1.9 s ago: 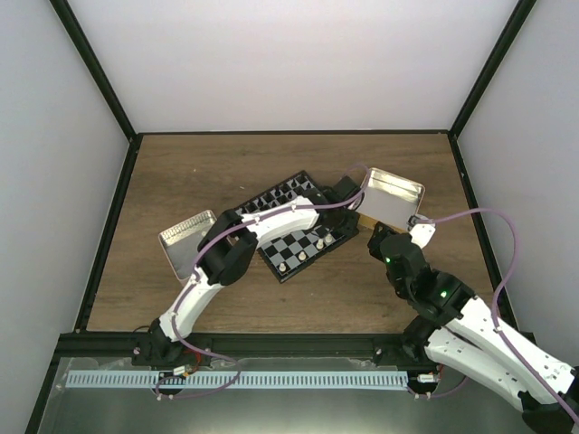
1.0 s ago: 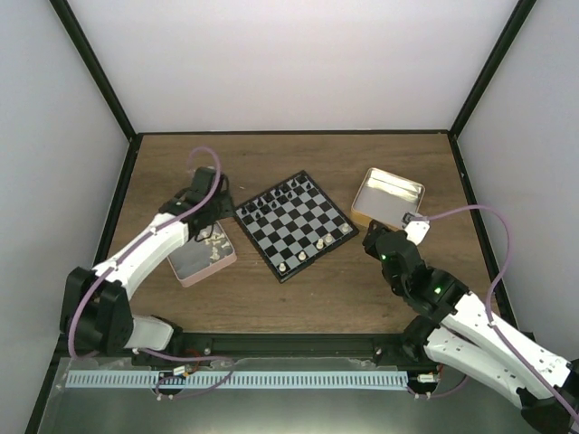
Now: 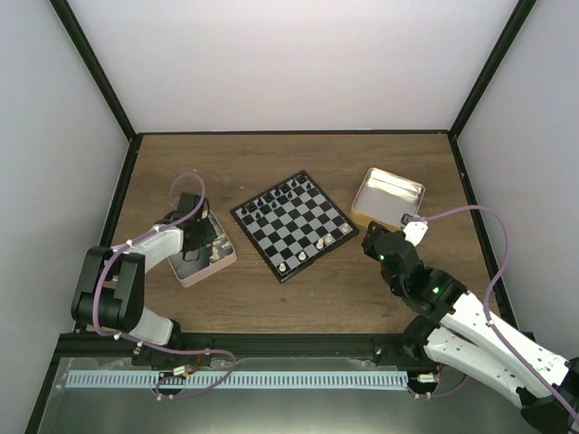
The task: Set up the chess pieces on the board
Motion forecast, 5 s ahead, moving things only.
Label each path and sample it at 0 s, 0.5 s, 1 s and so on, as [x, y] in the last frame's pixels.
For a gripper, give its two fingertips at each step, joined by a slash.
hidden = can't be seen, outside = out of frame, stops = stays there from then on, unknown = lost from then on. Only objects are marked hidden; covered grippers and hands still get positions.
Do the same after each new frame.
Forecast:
white chess piece: [205, 215] [206, 214] hidden [222, 215] [252, 216] [267, 215] [270, 214] [273, 214] hidden hidden hidden
left gripper: [208, 226]/[214, 231] [209, 227]/[213, 231] [209, 224]/[213, 228] [219, 212]/[219, 217] [250, 212]/[251, 218] [264, 212]/[265, 217] [267, 211]/[269, 218] [254, 202]/[253, 213] [228, 190]/[230, 207] [220, 189]/[224, 208] [220, 192]/[223, 211]
right gripper: [364, 238]/[372, 223] [363, 238]/[371, 223] [360, 237]/[367, 222] [325, 240]/[326, 223] [291, 237]/[290, 221] [276, 227]/[277, 211] [272, 219]/[273, 212] [275, 217]/[276, 212] [297, 238]/[299, 233] [305, 246]/[308, 242] [306, 248]/[309, 244]

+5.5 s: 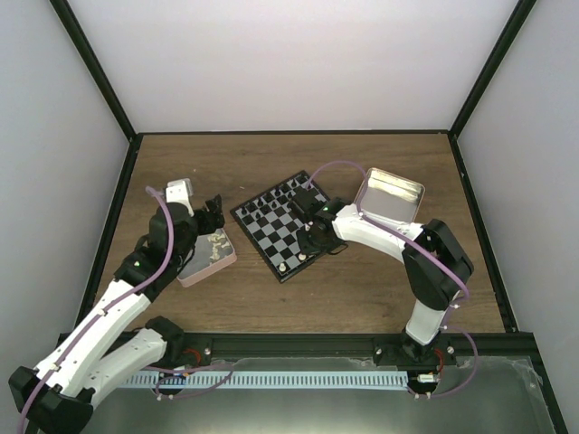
left gripper: [219, 195]/[223, 214] [219, 195]/[223, 214] [219, 200]/[223, 217] [217, 223]/[222, 230] [216, 239]/[220, 245] [219, 243]/[222, 247] [215, 240]/[218, 243] [234, 232]/[236, 236] [261, 249]/[261, 253] [276, 258]/[276, 262] [277, 258]/[277, 262]
right gripper: [307, 250]/[310, 247] [307, 250]/[310, 247] [307, 248]/[313, 243] [312, 240]/[318, 236] [313, 244]/[319, 240] [313, 244]/[319, 240] [313, 243]/[319, 239] [327, 241]/[331, 232] stops

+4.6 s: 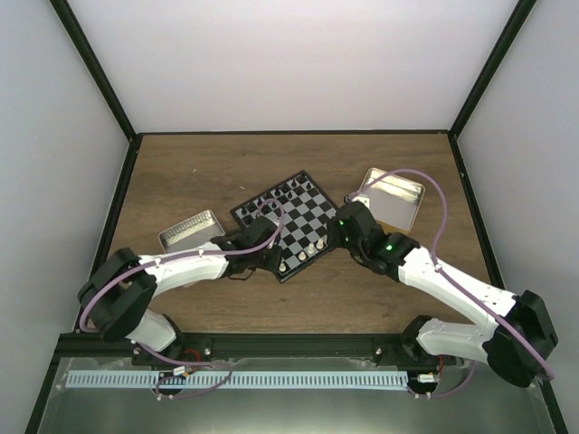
white pawn: hidden hidden hidden hidden hidden hidden hidden hidden hidden [244, 231] [268, 235]
left gripper: [277, 258]/[277, 262] [278, 258]/[278, 262] [279, 256]/[278, 263] [273, 251]/[273, 258] [220, 231]/[225, 236] [209, 241]/[214, 246] [211, 241]/[215, 246] [213, 241]/[216, 244] [215, 237]/[217, 241] [240, 229]/[241, 233] [266, 232]/[267, 237]
right gripper: [328, 241]/[332, 232] [329, 241]/[333, 232] [329, 241]/[333, 232] [329, 241]/[333, 232] [330, 242]/[333, 232] [332, 241]/[334, 230] [332, 241]/[334, 229] [329, 240]/[330, 228] [317, 240]/[316, 225] [286, 244]/[285, 231] [276, 244]/[277, 231]

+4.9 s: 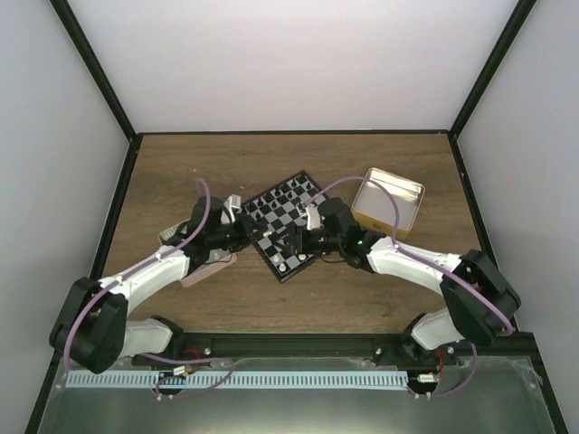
left gripper: [264, 231]/[265, 236] [272, 234]/[272, 239] [273, 233]/[272, 240] [271, 230]/[270, 241] [250, 225]/[250, 236] [242, 223]/[244, 233] [241, 224]/[243, 234] [239, 225]/[242, 234] [236, 227]/[239, 235] [232, 228]/[236, 236] [229, 229]/[233, 237]
right gripper: [276, 244]/[277, 231] [274, 243]/[276, 231] [275, 240]/[276, 234] [276, 240]/[277, 236] [284, 243]/[285, 239] [285, 247]/[286, 243] [284, 251]/[287, 247] stops

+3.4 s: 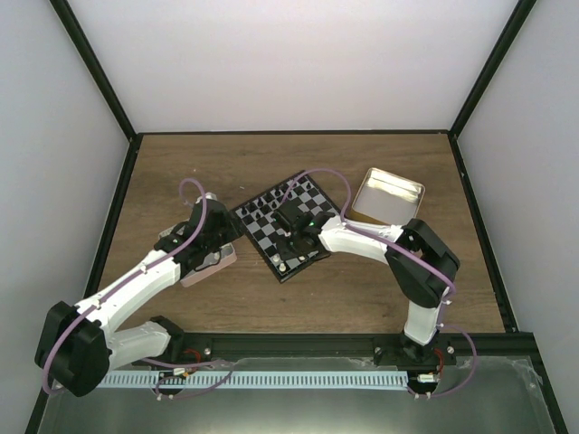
left gripper: [240, 225]/[242, 234] [236, 226]/[239, 235] [233, 228]/[236, 236] [230, 229]/[233, 237] [226, 230]/[230, 238] [223, 232]/[227, 239] [220, 233]/[224, 240] [216, 234]/[221, 240] [213, 235]/[218, 241] stops

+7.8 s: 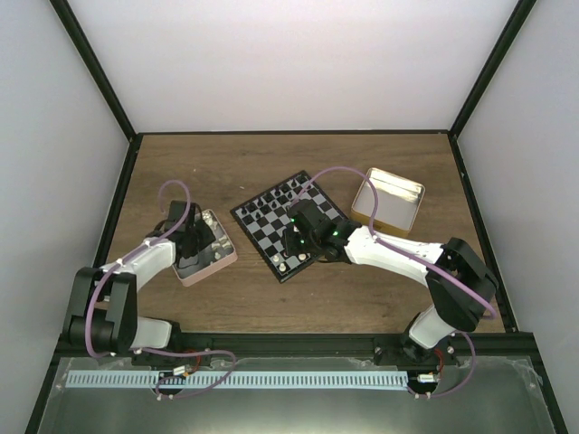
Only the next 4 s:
white pawn: [214, 246] hidden hidden hidden [238, 224] [256, 225] [257, 226] [258, 226] hidden
left gripper: [209, 235]/[214, 241] [214, 242]/[217, 246] [213, 241]/[215, 245] [212, 230]/[214, 235] [234, 222]/[235, 226] [252, 221]/[253, 226] [253, 221]/[253, 227] [253, 218]/[253, 228] [239, 218]/[240, 229]
right gripper: [286, 252]/[289, 245] [286, 252]/[289, 245] [286, 252]/[289, 245] [271, 247]/[270, 234] [254, 235]/[255, 221] [254, 233]/[256, 219] [256, 229]/[257, 223] [257, 229]/[258, 223] [271, 237]/[271, 231]

